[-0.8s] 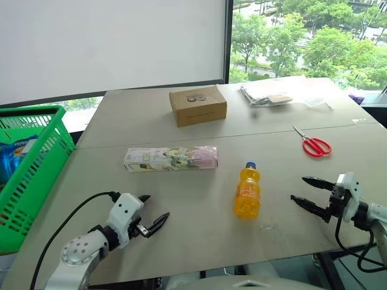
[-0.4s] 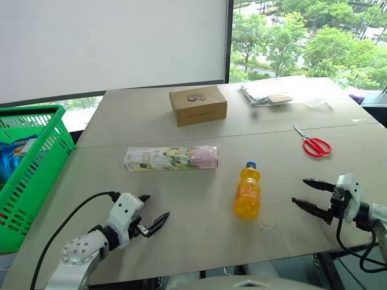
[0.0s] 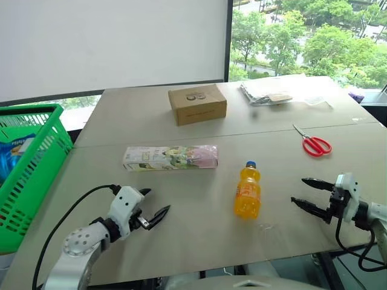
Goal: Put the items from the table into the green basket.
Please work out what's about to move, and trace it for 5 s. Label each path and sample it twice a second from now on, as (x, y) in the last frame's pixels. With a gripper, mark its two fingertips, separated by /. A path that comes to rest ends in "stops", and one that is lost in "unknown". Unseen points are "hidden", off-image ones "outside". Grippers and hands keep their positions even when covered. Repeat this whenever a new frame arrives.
long floral printed box: (171, 158) (174, 157) (170, 158) (171, 154) (84, 96) hidden (15, 145) hidden hidden hidden hidden
orange drink bottle with blue cap: (248, 192) (250, 192) (249, 192) (248, 191) (248, 192) (267, 199) (278, 205) (271, 200) (255, 193) (247, 190) (249, 191)
left gripper: (151, 189)/(171, 205) (157, 138)/(166, 167) (162, 145)/(168, 167) (167, 145)/(173, 159) (75, 101)/(80, 109) outside outside (137, 133)/(152, 156) (146, 147)/(154, 175) (157, 162)/(160, 196) (161, 169)/(163, 204)
right gripper: (302, 179)/(291, 198) (280, 141)/(276, 168) (271, 145)/(265, 174) (267, 144)/(260, 174) (254, 126)/(247, 154) (232, 101)/(227, 131) (227, 97)/(222, 127) (245, 124)/(239, 153) (254, 153)/(259, 183) (246, 168)/(265, 191) (242, 173)/(264, 187)

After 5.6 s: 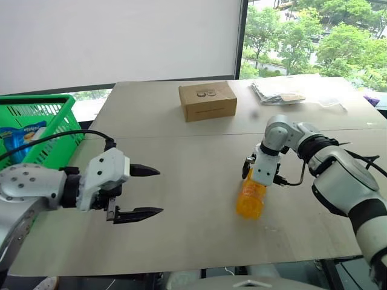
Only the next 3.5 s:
orange drink bottle with blue cap: (253, 191) (225, 160) (196, 128) (166, 108) (127, 85) hidden hidden hidden
left gripper: (160, 173)/(163, 210) (175, 143)/(184, 169) (193, 113)/(208, 125) (174, 90)/(189, 99) (135, 65)/(151, 72) (86, 64)/(105, 68) (35, 69)/(57, 69) (22, 58)/(62, 68)
right gripper: (244, 178)/(265, 184) (221, 158)/(230, 174) (196, 138)/(191, 159) (203, 127)/(196, 150) (223, 117)/(217, 141) (227, 114)/(221, 140) (226, 114)/(220, 142) (236, 119)/(227, 144)

